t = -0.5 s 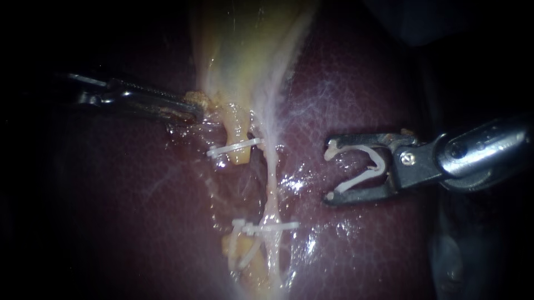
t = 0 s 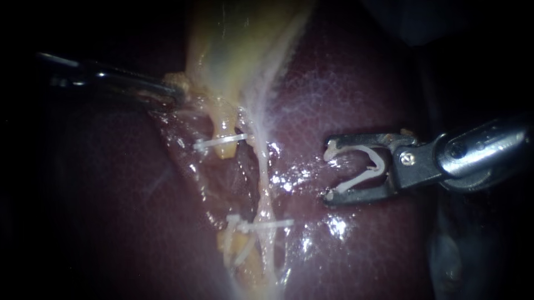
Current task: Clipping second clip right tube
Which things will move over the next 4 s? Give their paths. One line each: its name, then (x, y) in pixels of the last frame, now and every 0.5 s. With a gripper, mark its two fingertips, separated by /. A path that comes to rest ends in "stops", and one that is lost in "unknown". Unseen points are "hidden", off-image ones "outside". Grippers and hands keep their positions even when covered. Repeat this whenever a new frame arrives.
white surgical clip: (355, 170) (334, 180) (312, 190) (290, 200) (272, 208) (263, 217) (257, 218) (253, 214) (251, 211)
right gripper: (327, 142)/(323, 201) (307, 154)/(302, 209) (288, 167)/(281, 217) (267, 179)/(259, 225) (249, 190)/(241, 234) (237, 205)/(230, 246) (229, 211)/(224, 244) (223, 212)/(222, 232) (220, 212)/(220, 225)

